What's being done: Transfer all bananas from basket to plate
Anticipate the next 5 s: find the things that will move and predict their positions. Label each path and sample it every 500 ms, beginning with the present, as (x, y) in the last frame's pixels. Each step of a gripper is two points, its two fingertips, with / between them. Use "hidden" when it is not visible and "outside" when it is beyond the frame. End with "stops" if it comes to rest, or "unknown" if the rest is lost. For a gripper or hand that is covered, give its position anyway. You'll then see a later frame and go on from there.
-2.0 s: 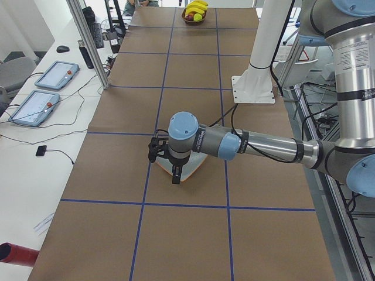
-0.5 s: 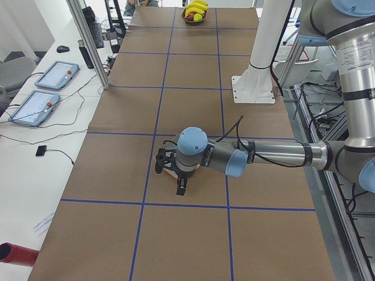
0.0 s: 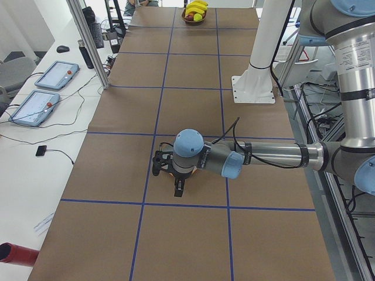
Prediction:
robot's left gripper: (177, 192)/(180, 172) (177, 192)/(179, 171) (176, 190)/(179, 170) (175, 188)/(179, 168) (175, 187)/(179, 167) (174, 186)/(178, 166) (174, 185)/(178, 165) stops
robot's right gripper: (185, 7)/(185, 3) (188, 5)/(188, 0) (189, 3)/outside (190, 2)/outside (191, 4)/outside (192, 6)/(192, 1) (193, 7)/(194, 2) (194, 7)/(194, 4) (193, 6)/(193, 4) (192, 6)/(192, 3) (190, 2)/outside

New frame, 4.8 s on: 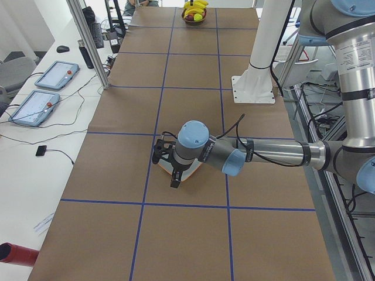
yellow banana: (195, 5) (191, 2) (181, 8) (175, 18) (170, 31) (170, 44) (174, 49) (180, 49) (186, 46) (191, 42) (191, 37)
robot's left gripper: (173, 183)/(178, 163) (172, 182)/(177, 162) (165, 174)/(171, 155) (159, 159)/(162, 140) (155, 141)/(158, 123) (159, 116)/(160, 99) (166, 99)/(168, 83) (176, 79)/(177, 62) (184, 65)/(186, 49) (190, 56)/(191, 39) (198, 49)/(198, 32)
robot's right gripper: (191, 4)/(191, 2) (188, 1)/outside (179, 6)/(179, 4) (171, 18)/(171, 17) (166, 30)/(167, 30) (167, 43)/(168, 43) (171, 49)/(172, 50) (175, 46)/(176, 49) (184, 42)/(184, 46) (187, 37)/(187, 42) (189, 31)/(189, 37)

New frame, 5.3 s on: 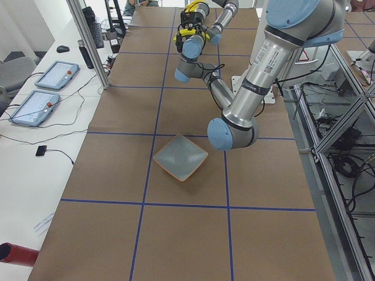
yellow banana: (192, 35) (192, 33) (193, 32) (193, 32) (194, 33) (193, 37) (184, 60) (174, 83) (173, 108) (173, 132) (173, 146)
robot's left gripper: (201, 46)/(200, 29) (202, 43)/(201, 26) (204, 42)/(203, 26) (205, 40)/(204, 26) (206, 37)/(206, 29) (206, 38)/(206, 30) (199, 52)/(198, 45) (185, 85)/(184, 78) (183, 115)/(182, 108) (183, 136)/(182, 128) (183, 150)/(182, 143)
robot's right gripper: (189, 30)/(190, 36) (191, 30)/(191, 36) (192, 27)/(192, 34) (193, 28)/(192, 35) (192, 27)/(192, 35) (192, 22)/(192, 38) (190, 26)/(188, 40) (183, 35)/(182, 45) (174, 39)/(173, 45) (165, 38)/(165, 41) (161, 35)/(161, 35)

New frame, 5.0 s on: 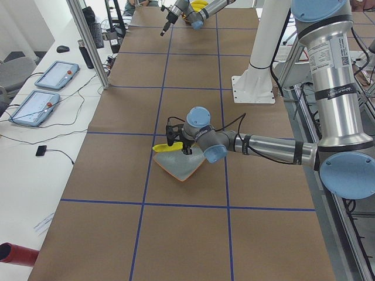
yellow banana: (173, 147) (177, 152) (177, 155) (178, 157) (179, 157) stops
robot's left gripper: (183, 151)/(183, 144) (188, 155)/(187, 149) (187, 160)/(186, 153) (188, 160)/(187, 153) (189, 161)/(187, 147) (186, 157)/(185, 141) (181, 156)/(181, 140) (179, 155)/(178, 138) stops
robot's right gripper: (161, 35)/(161, 35) (161, 35)/(161, 34) (161, 35)/(161, 34) (161, 35)/(161, 35) (161, 35)/(161, 34) (160, 23)/(160, 21) (175, 13)/(175, 11) (186, 11)/(186, 8) (190, 11)/(191, 6) (194, 9)/(194, 3) (197, 8)/(197, 1)

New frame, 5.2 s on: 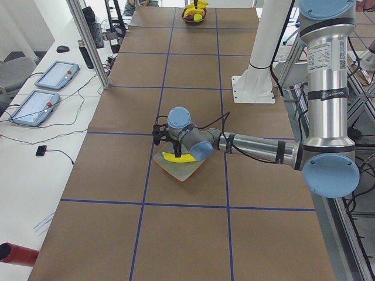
yellow banana: (195, 11) (195, 11) (195, 11) (195, 11) (194, 11) (193, 11) (191, 11) (186, 10) (175, 16) (171, 24) (172, 34)
robot's left gripper: (177, 153)/(176, 136) (176, 152)/(176, 135) (176, 149)/(176, 132) (176, 149)/(176, 132) (176, 149)/(176, 132) (176, 148)/(176, 131) (176, 147)/(176, 130) (173, 142)/(172, 125) (161, 116)/(158, 100) (159, 87)/(156, 71) (165, 69)/(162, 53)
robot's right gripper: (196, 8)/(198, 2) (196, 10)/(198, 4) (195, 11)/(197, 5) (195, 12)/(198, 6) (196, 12)/(198, 7) (197, 12)/(198, 10) (194, 11)/(195, 8) (186, 9)/(187, 7) (176, 17)/(176, 15) (172, 30)/(173, 28) (174, 42)/(175, 40)

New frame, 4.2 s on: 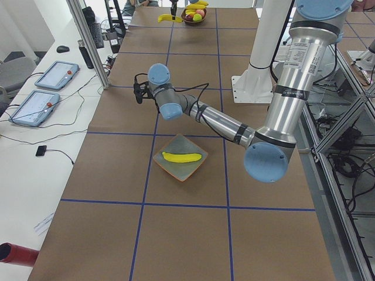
yellow banana: (170, 18) (171, 29) (173, 39) (174, 47) (176, 48) (178, 49) stops
robot's left gripper: (159, 102)/(155, 86) (161, 77)/(158, 62) (167, 65)/(165, 49) (174, 61)/(173, 45) (174, 58)/(173, 43) (172, 57)/(171, 42) (172, 57)/(171, 42) (171, 56)/(170, 43) (171, 55)/(170, 44) stops
robot's right gripper: (173, 23)/(174, 21) (172, 36)/(173, 34) (176, 45)/(177, 44) (178, 49)/(180, 48) (180, 50)/(181, 49) (182, 51)/(183, 50) (183, 51)/(184, 50) (184, 51)/(186, 50) stops

